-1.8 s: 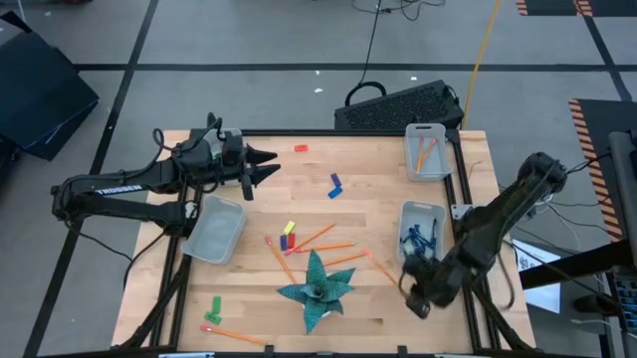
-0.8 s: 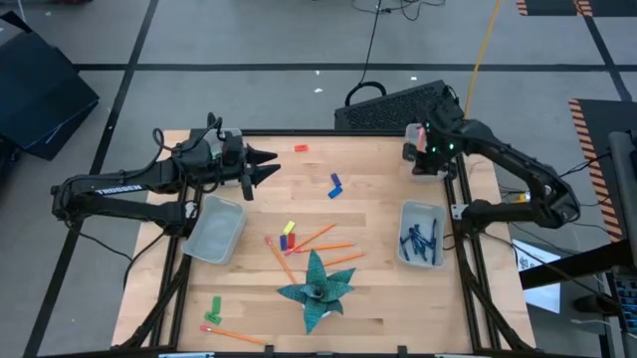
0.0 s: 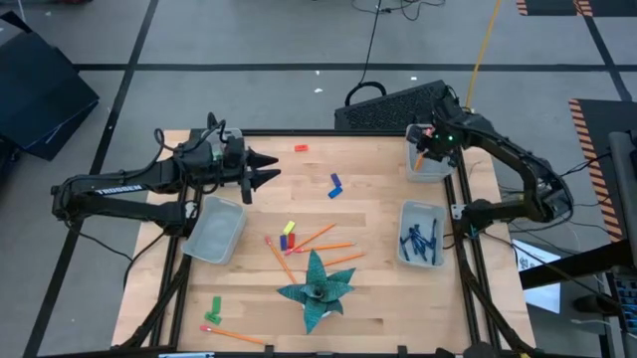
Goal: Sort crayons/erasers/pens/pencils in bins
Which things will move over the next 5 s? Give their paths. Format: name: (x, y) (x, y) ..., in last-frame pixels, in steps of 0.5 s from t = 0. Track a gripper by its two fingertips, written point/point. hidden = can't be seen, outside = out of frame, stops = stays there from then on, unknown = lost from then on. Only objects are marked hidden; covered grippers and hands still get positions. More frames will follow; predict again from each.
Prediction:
robot's left gripper: (279, 160)/(281, 170) (279, 157)/(281, 167) (279, 157)/(281, 167) (279, 156)/(281, 166) (279, 156)/(281, 166) (279, 156)/(281, 166) (279, 156)/(281, 166) (280, 162)/(281, 172) (280, 156)/(283, 164) (291, 187)/(293, 198) (289, 216)/(290, 227)
robot's right gripper: (416, 152)/(421, 155) (419, 144)/(426, 147) (419, 157)/(430, 160) (415, 155)/(425, 158) (414, 160)/(419, 162) (418, 154)/(421, 155) (427, 162)/(430, 164) (420, 155)/(424, 159) (410, 141)/(418, 145) (358, 203)/(361, 195) (325, 235)/(324, 226)

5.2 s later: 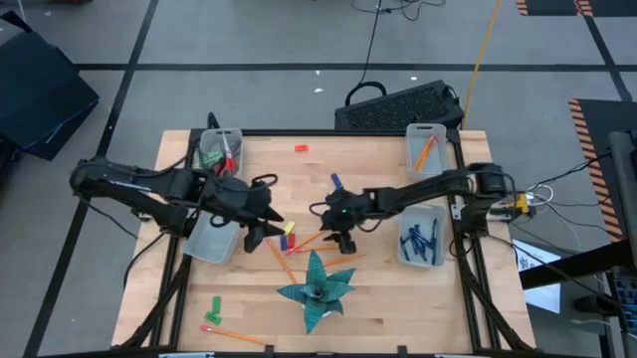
orange pencil: (311, 239) (307, 238) (310, 238) (315, 239) (320, 240) (320, 240) (319, 239) (317, 239) (317, 239) (321, 235) (356, 207)
robot's left gripper: (284, 220)/(285, 231) (275, 214)/(277, 226) (275, 212)/(277, 223) (277, 200)/(280, 210) (279, 176)/(285, 186) (285, 155)/(291, 165) (285, 153)/(290, 164) (279, 176)/(283, 187) (279, 175)/(283, 186) stops
robot's right gripper: (322, 240)/(320, 231) (323, 236)/(322, 231) (318, 228)/(316, 223) (324, 233)/(324, 230) (334, 229)/(333, 229) (365, 186)/(365, 186) (334, 226)/(332, 217) (327, 243)/(323, 233) (323, 240)/(321, 235) (327, 234)/(327, 233) (356, 184)/(356, 183)

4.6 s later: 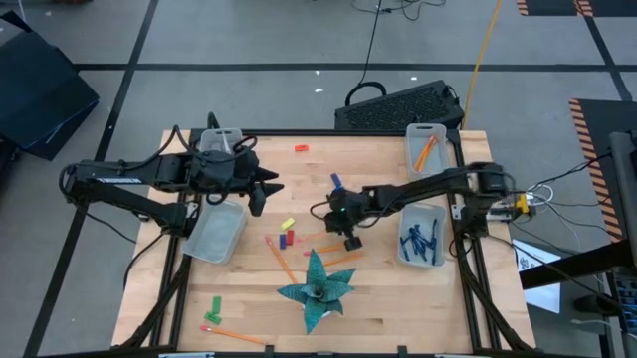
orange pencil: (321, 235) (365, 200) (409, 165) (426, 152) stops
orange pencil: (332, 249) (332, 249) (332, 249) (332, 249) (332, 249) (332, 249) (332, 249) (332, 249) (347, 234) (364, 215) (385, 195)
robot's left gripper: (279, 175)/(284, 185) (280, 170)/(285, 180) (283, 160)/(288, 171) (280, 181)/(284, 192) (280, 175)/(283, 187) (282, 166)/(286, 178) stops
robot's right gripper: (327, 231)/(326, 231) (374, 169)/(374, 168) (435, 149)/(436, 150) (422, 153)/(424, 154) (382, 151)/(388, 150) (347, 242)/(346, 232) (334, 254)/(333, 245) (341, 251)/(340, 247) (348, 249)/(348, 247) (347, 217)/(348, 215) (411, 151)/(412, 151)

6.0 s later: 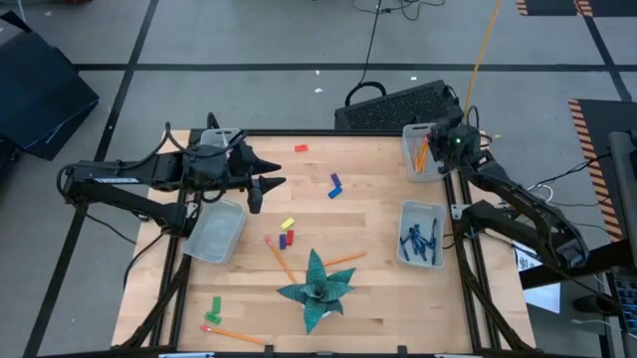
orange pencil: (338, 261) (338, 261) (338, 261) (338, 261) (338, 261) (344, 255) (380, 192) (415, 152) (422, 153) stops
robot's right gripper: (426, 135)/(427, 141) (390, 151)/(394, 150) (327, 233)/(328, 224) (340, 267)/(337, 256) (343, 265)/(341, 258) (354, 260)/(354, 259) (360, 201)/(360, 200) (426, 157)/(427, 157) (419, 142)/(423, 145) (378, 164)/(382, 162) (331, 218)/(334, 213)

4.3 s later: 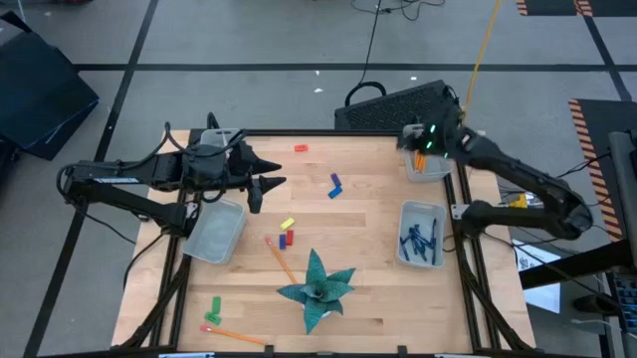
blue eraser: (334, 192) (334, 192) hidden hidden (334, 192) (332, 189) (325, 181) (319, 174) (317, 171) (317, 172) hidden
robot's left gripper: (282, 166)/(286, 177) (282, 166)/(287, 177) (273, 189)/(278, 199) (268, 203)/(274, 208) (268, 193)/(274, 201) (266, 172)/(273, 180) (291, 170)/(302, 177) (317, 173)/(326, 176) (321, 168)/(323, 169) (315, 172)/(316, 173) (236, 199)/(238, 200)
robot's right gripper: (402, 139)/(407, 140) (348, 208)/(351, 204) (327, 209)/(329, 199) (336, 199)/(333, 189) (336, 196)/(334, 191) (332, 197)/(331, 193) (324, 177)/(324, 172) (321, 174)/(321, 170) (320, 172)/(320, 167) (317, 173)/(319, 163) (318, 169)/(323, 154)

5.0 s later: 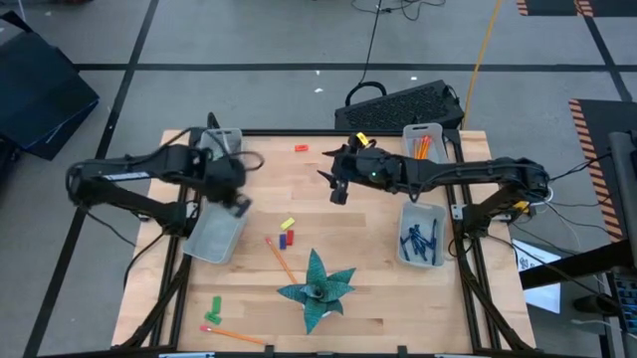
robot's left gripper: (236, 199)/(238, 200) (206, 228)/(208, 229) (206, 228)/(213, 232) (254, 189)/(265, 191) (293, 162)/(305, 169) (298, 137)/(302, 150) (295, 143)/(299, 155) (302, 151)/(303, 154) (294, 156)/(294, 159) (266, 173)/(267, 176) (225, 220)/(228, 223)
robot's right gripper: (318, 169)/(323, 154) (318, 165)/(324, 149) (320, 165)/(326, 149) (342, 162)/(348, 146) (352, 184)/(357, 168) (345, 184)/(352, 169) (346, 178)/(354, 164) (345, 175)/(354, 162) (345, 167)/(355, 154) (347, 157)/(356, 144) (338, 137)/(347, 123)

